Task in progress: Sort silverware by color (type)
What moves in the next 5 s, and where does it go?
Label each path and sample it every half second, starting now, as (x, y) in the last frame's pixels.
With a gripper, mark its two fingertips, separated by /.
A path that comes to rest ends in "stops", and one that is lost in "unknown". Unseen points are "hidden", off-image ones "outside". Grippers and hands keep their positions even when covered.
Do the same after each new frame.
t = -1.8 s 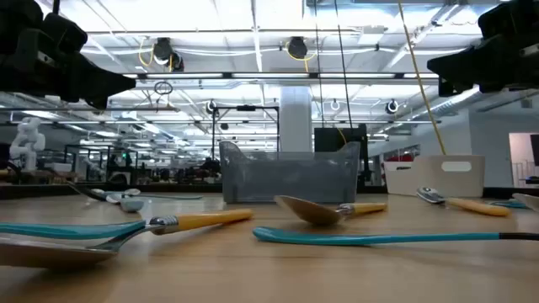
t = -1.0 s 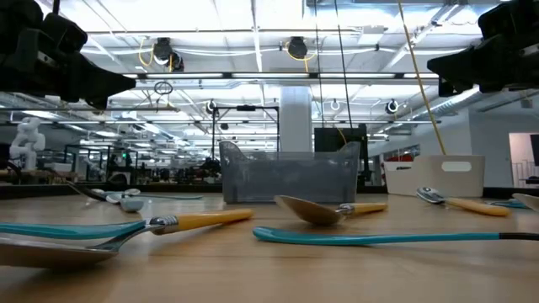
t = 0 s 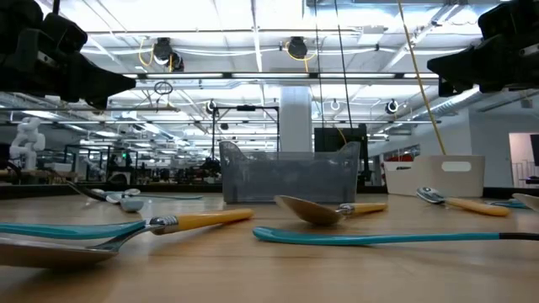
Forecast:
robot's right gripper: (433, 67)/(432, 67) (433, 67)/(432, 67) (433, 67)/(432, 67) (432, 48)/(431, 49) (426, 13)/(426, 13) outside (367, 0)/(366, 0) (368, 6)/(368, 6) (360, 36)/(360, 36) (357, 97)/(357, 97) (356, 130)/(356, 130)

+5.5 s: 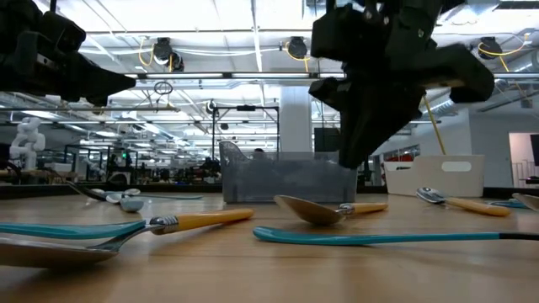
metal spoon with yellow handle: (329, 210) (329, 210) (329, 210) (329, 210) (329, 210) (327, 210) (321, 208) (324, 205) (323, 188) (312, 152) (308, 117)
robot's right gripper: (352, 168)/(347, 167) (349, 168)/(335, 165) (354, 166)/(335, 163) (357, 194)/(337, 188) (368, 197)/(347, 193) (368, 213)/(347, 208) (364, 232)/(353, 230) (361, 229)/(353, 227) (356, 192)/(348, 191) (346, 166)/(340, 165) (333, 130)/(328, 130)

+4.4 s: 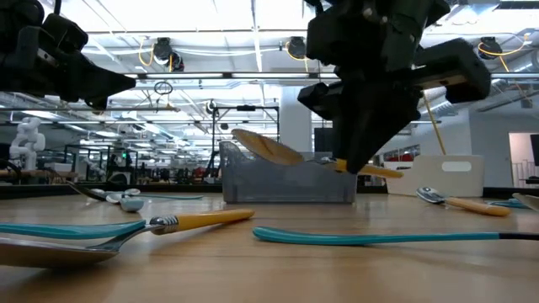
metal spoon with yellow handle: (313, 159) (309, 124) (304, 88) (314, 58) (325, 35) (335, 28) (338, 34) (342, 35) (347, 33) (353, 39) (359, 49)
robot's right gripper: (348, 169)/(341, 169) (339, 139)/(333, 138) (333, 104)/(328, 104) (337, 75)/(331, 76) (344, 48)/(339, 49) (350, 36)/(346, 38) (352, 44)/(348, 45) (355, 45)/(352, 46) (359, 41)/(357, 43) (361, 47)/(360, 49) (367, 62)/(366, 63)

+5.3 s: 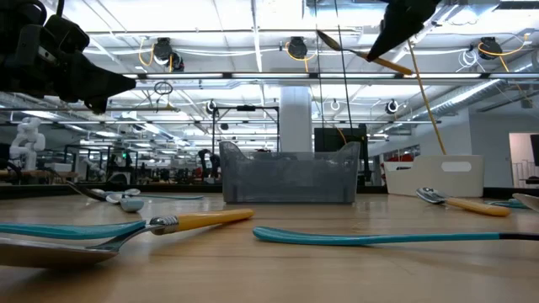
metal spoon with yellow handle: (363, 55) (375, 59) (384, 67) (392, 74) (401, 80) (406, 90) (413, 108) (420, 127) (425, 140) (426, 146) (425, 150)
robot's right gripper: (370, 59)/(369, 59) (380, 62)/(380, 63) (388, 70)/(388, 71) (395, 77)/(396, 77) (403, 82)/(404, 82) (409, 96)/(411, 95) (418, 115)/(420, 115) (421, 131)/(424, 130) (423, 140)/(426, 139) (426, 146)/(429, 144) (428, 150)/(430, 149)

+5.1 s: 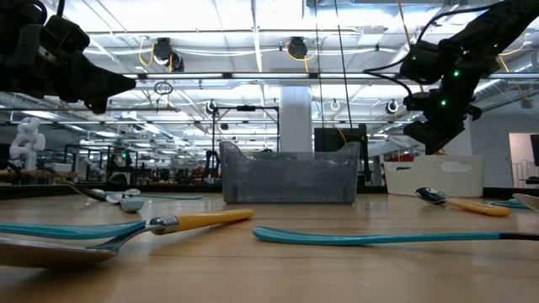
metal spoon with yellow handle: (425, 151) (430, 159) (430, 162) (430, 162) (430, 178) hidden hidden hidden hidden hidden hidden
robot's right gripper: (429, 153)/(431, 152) (432, 160)/(435, 158) (432, 164)/(436, 162) (431, 164)/(436, 161) (428, 162)/(436, 157) (431, 144)/(439, 141) (411, 127)/(418, 125) (394, 112)/(399, 113) (370, 90)/(371, 92) (347, 86)/(344, 86) (310, 76)/(302, 80)

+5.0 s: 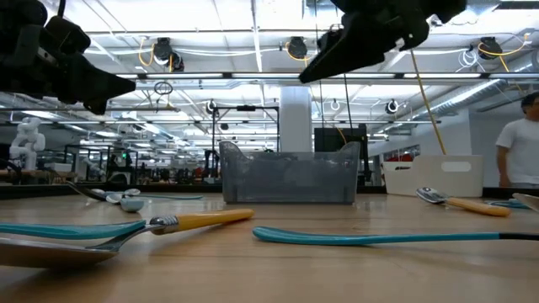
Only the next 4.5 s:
metal spoon with yellow handle: (120, 239) (120, 239) (120, 239) (120, 239) (119, 230) (115, 209) (154, 201) (201, 177) (242, 80) (285, 16)
spoon with teal handle: (72, 230) (72, 230) (72, 230) (72, 230) (73, 223) (78, 205) (80, 213) (82, 224) stops
robot's left gripper: (134, 86)/(134, 86) (140, 89)/(140, 89) (157, 96)/(157, 96) (172, 109)/(172, 109) (178, 119)/(178, 119) (178, 119)/(178, 119) (178, 119)/(178, 119) (185, 108)/(185, 108) (197, 87)/(197, 87) (209, 44)/(203, 37)
robot's right gripper: (310, 76)/(302, 80) (260, 93)/(248, 97) (242, 129)/(223, 134) (233, 162)/(211, 164) (232, 213)/(212, 211) (246, 224)/(238, 223) (273, 215)/(267, 215) (299, 188)/(297, 188) (323, 92)/(321, 93) (308, 33)/(306, 34)

